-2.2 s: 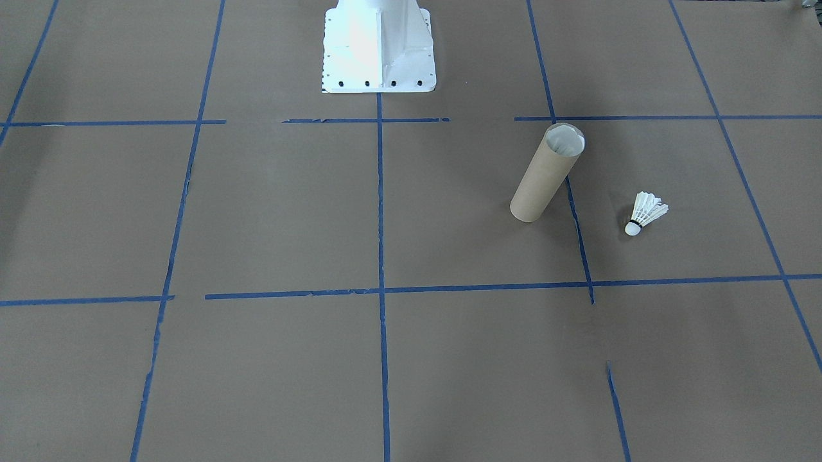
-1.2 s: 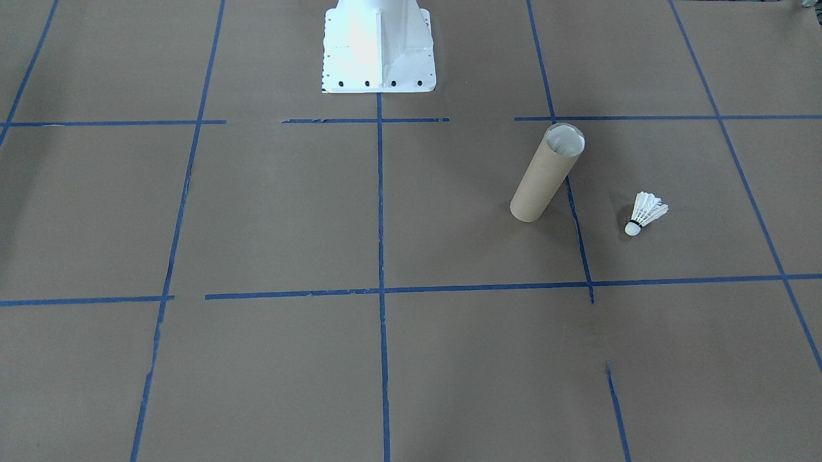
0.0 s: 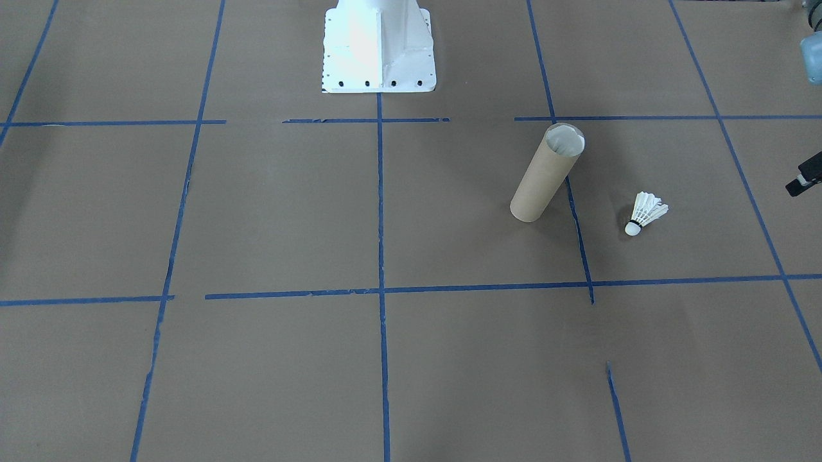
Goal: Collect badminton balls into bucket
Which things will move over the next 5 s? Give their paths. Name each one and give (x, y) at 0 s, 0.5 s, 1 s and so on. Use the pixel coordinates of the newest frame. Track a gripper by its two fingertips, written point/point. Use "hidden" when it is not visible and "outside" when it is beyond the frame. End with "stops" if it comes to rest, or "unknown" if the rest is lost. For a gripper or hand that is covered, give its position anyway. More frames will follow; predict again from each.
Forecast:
white shuttlecock: (646, 213) (646, 213) (646, 213) (646, 213) (646, 213) (645, 212) (637, 206) (629, 199) (628, 188) (636, 168) (645, 149)
black robot gripper: (787, 189)/(792, 195) (746, 190)/(751, 196) (704, 191)/(709, 196) (671, 193)/(676, 198) (659, 200)/(664, 205) (648, 205)/(653, 210) (640, 199)/(645, 204) (633, 193)/(638, 199) (630, 181)/(635, 186) (636, 159)/(641, 164) (642, 137)/(647, 141)

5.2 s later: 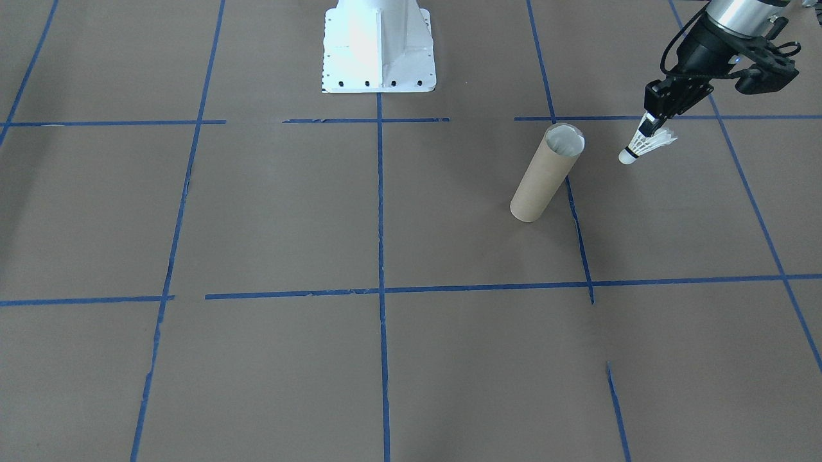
white shuttlecock: (647, 142) (634, 134) (621, 127) (604, 122) (587, 117) (581, 122) (573, 131) (563, 141) stops
black robot gripper: (643, 130)/(649, 133) (623, 125)/(629, 128) (603, 120)/(610, 123) (585, 116)/(592, 118) (568, 112)/(574, 113) (562, 119)/(568, 119) (552, 124)/(580, 114) (540, 128)/(594, 107) (624, 135)/(690, 122) (714, 143)/(793, 138) outside

